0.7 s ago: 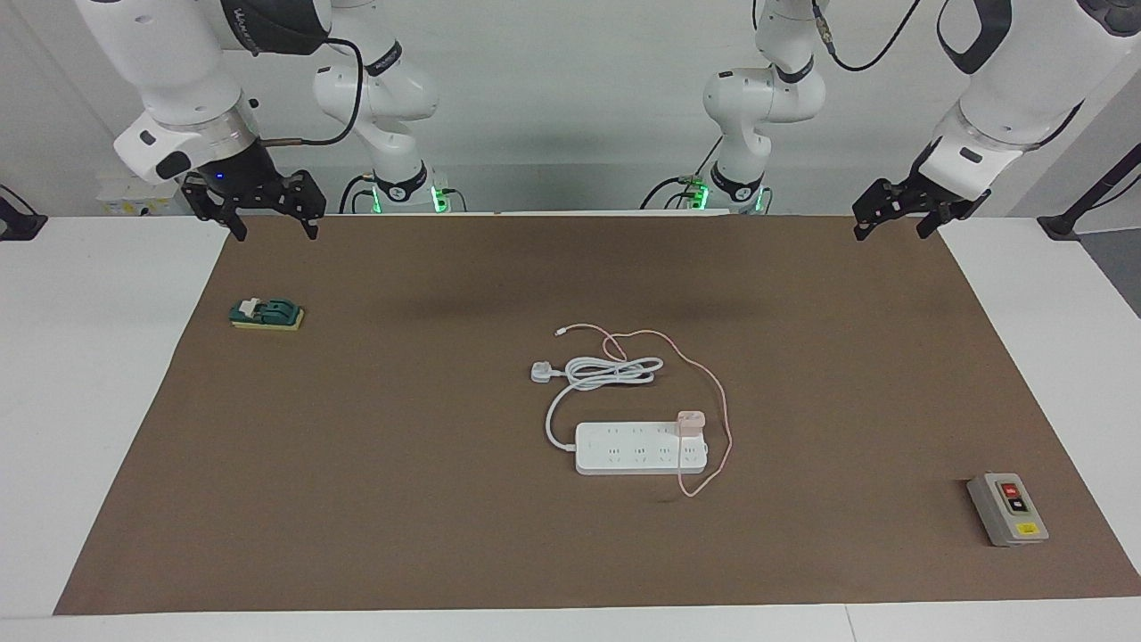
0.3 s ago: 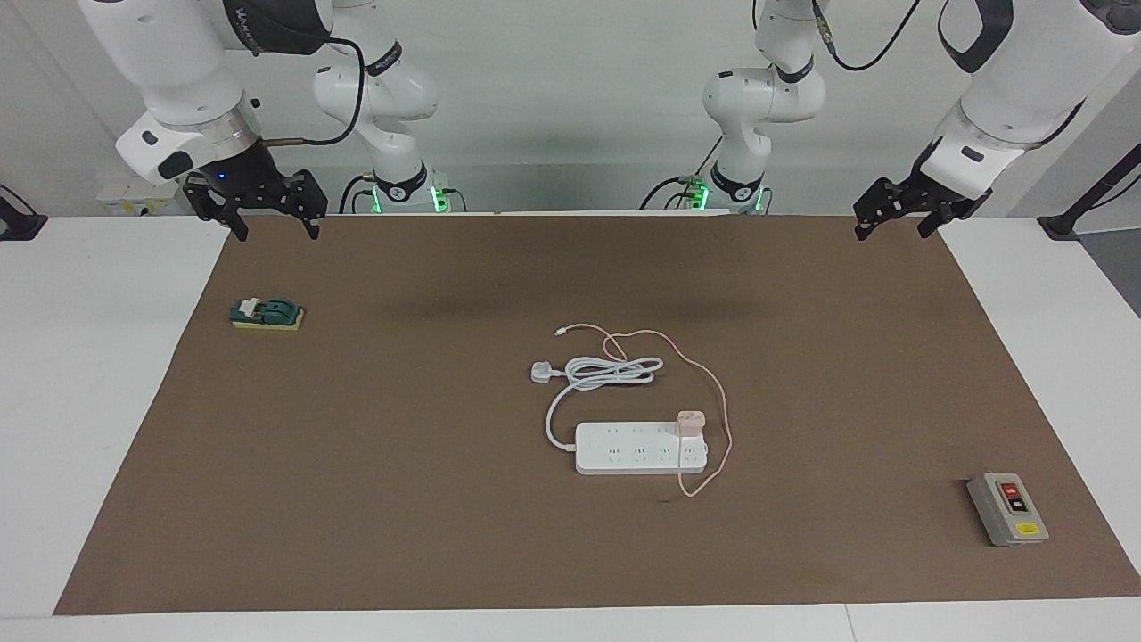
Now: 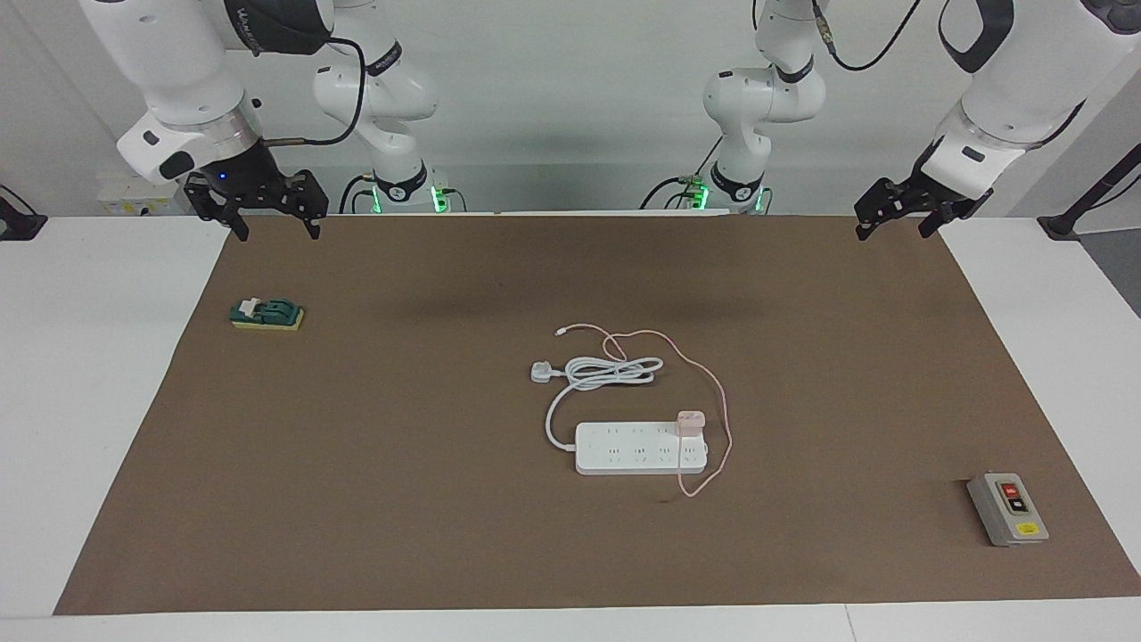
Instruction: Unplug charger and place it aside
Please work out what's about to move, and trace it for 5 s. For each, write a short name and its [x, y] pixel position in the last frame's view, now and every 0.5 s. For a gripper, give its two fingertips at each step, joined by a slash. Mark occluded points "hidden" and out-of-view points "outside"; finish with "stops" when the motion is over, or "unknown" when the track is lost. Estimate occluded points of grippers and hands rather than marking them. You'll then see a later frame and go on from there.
robot's left gripper: [867, 234]/[925, 230] [880, 235]/[937, 229] [881, 236]/[936, 225] [819, 336]/[846, 299] [783, 404]/[784, 356] [725, 435]/[721, 388] [708, 442]/[705, 397] [700, 441]/[699, 403] [699, 440]/[698, 410] stops
robot's right gripper: [247, 235]/[313, 233] [250, 235]/[316, 233] [317, 241]/[376, 244] [424, 286]/[468, 306] [516, 339]/[542, 374] [578, 382]/[593, 425] [598, 407]/[609, 453] [598, 419]/[609, 465] stops

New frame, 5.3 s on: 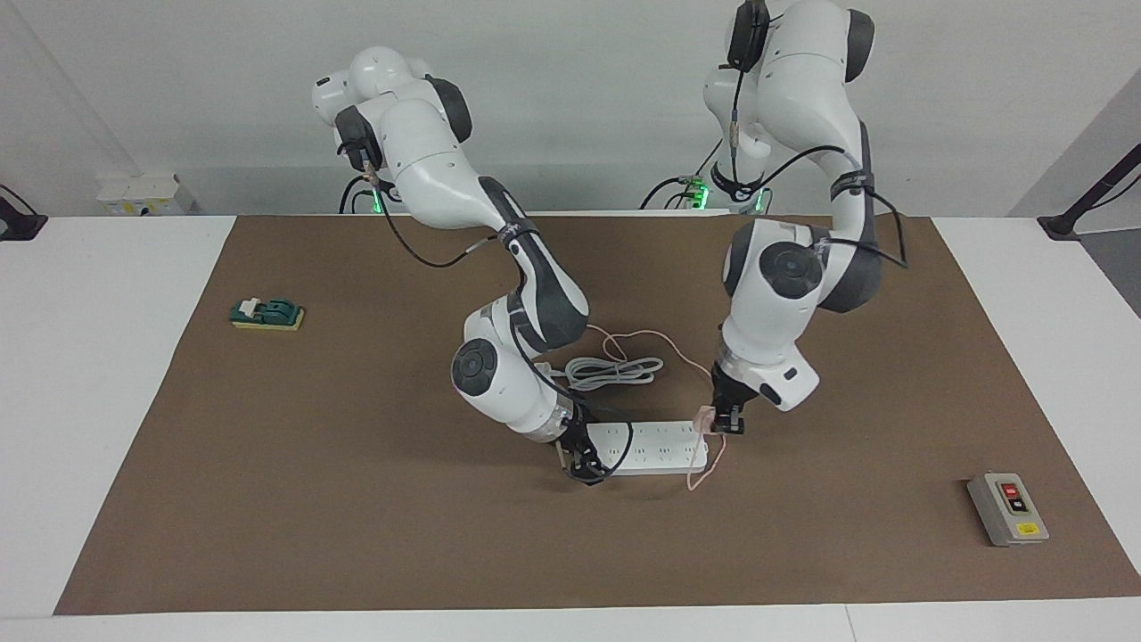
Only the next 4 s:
pink charger with cable: [711, 417] [815, 378] [898, 343] [916, 398] [945, 408] stops
robot's left gripper: [710, 430]/[709, 413] [852, 381]/[846, 364] [947, 336]/[950, 322] [915, 343]/[926, 319] [917, 301]/[955, 278] [890, 240]/[942, 232] [877, 229]/[933, 225] stops
robot's right gripper: [596, 427]/[606, 472] [596, 427]/[606, 472] [581, 422]/[595, 469] [489, 375]/[522, 412] [352, 336]/[413, 342] [285, 295]/[354, 288] [243, 247]/[314, 241] [241, 239]/[308, 234] [253, 238]/[319, 231]

